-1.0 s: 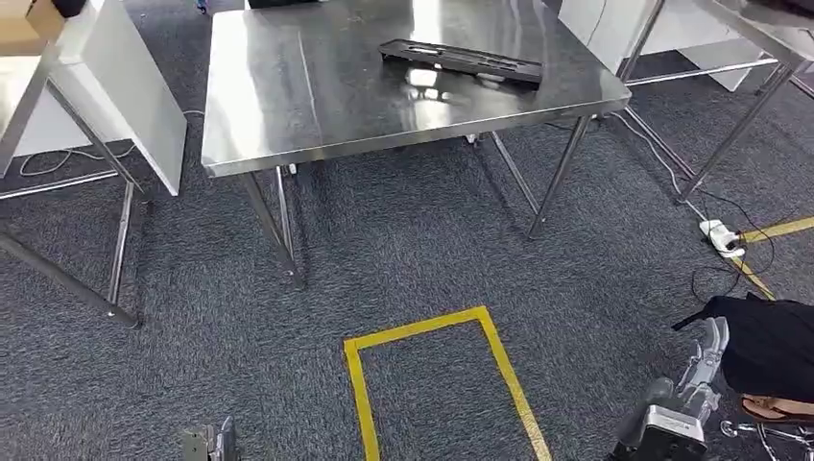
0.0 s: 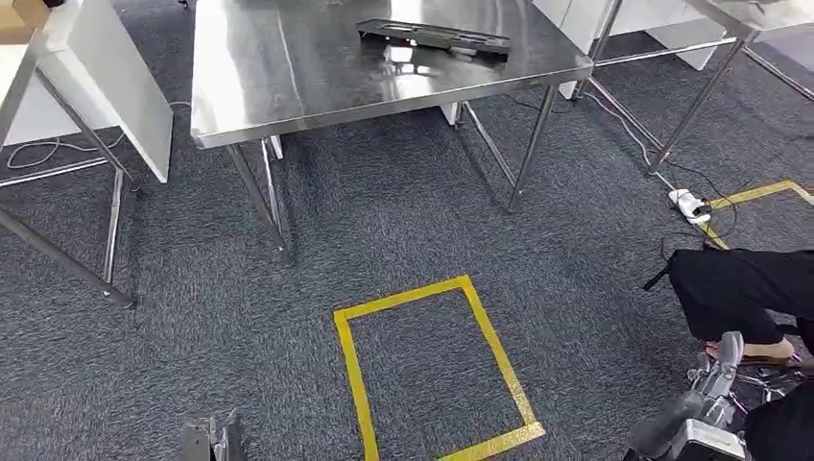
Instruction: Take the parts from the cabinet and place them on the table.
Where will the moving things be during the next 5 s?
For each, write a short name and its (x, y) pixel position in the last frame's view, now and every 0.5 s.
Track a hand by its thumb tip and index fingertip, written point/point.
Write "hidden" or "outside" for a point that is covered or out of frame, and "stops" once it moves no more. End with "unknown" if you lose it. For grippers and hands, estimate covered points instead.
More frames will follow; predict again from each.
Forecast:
white handheld controller: hidden (773, 43) (701, 34) (596, 22) (501, 10) hidden (293, 27) (269, 115) (213, 160) (151, 187) (73, 214)
white handheld controller: hidden hidden hidden (722, 218) (642, 172) (572, 138) (492, 124) (433, 131) (375, 138) (316, 142) (249, 149)
right robot hand: (733, 335)/(711, 350) (738, 333)/(710, 352) (732, 328)/(700, 350) (718, 322)/(687, 346) (698, 311)/(669, 333) (701, 313)/(671, 336) (696, 313)/(668, 334) (677, 348)/(662, 347) outside outside outside
human hand on the left: outside (785, 20)/(758, 33) (709, 13)/(687, 25) (602, 6)/(585, 18) (509, 2)/(492, 6) (430, 2)/(413, 2) (311, 8)/(306, 17) (269, 108)/(260, 117) (215, 155)/(203, 165) (152, 184)/(140, 194) (74, 211)/(59, 222)
human hand on the right: outside outside outside (740, 227)/(712, 238) (656, 179)/(634, 189) (585, 143)/(566, 154) (505, 129)/(490, 141) (447, 135)/(433, 144) (390, 140)/(376, 147) (332, 143)/(317, 150) (265, 149)/(249, 155)

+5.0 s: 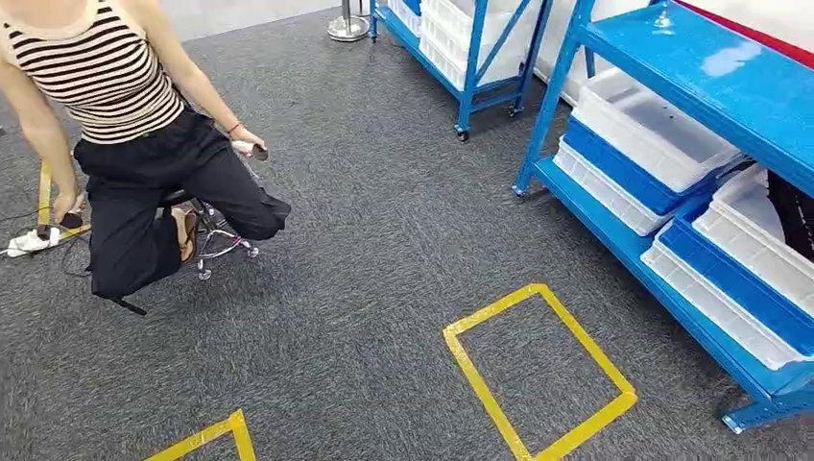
white handheld controller: (249, 149) (198, 159) (147, 185) (147, 183) (125, 213) (108, 240) (73, 280) (47, 308) (50, 322) hidden hidden
human hand on the right: (265, 149)/(249, 155) (216, 157)/(198, 167) (165, 180)/(147, 190) (167, 177)/(146, 188) (144, 206)/(122, 219) (130, 233)/(106, 247) (97, 268)/(69, 288) (74, 296)/(43, 318) (75, 309)/(45, 331) outside outside

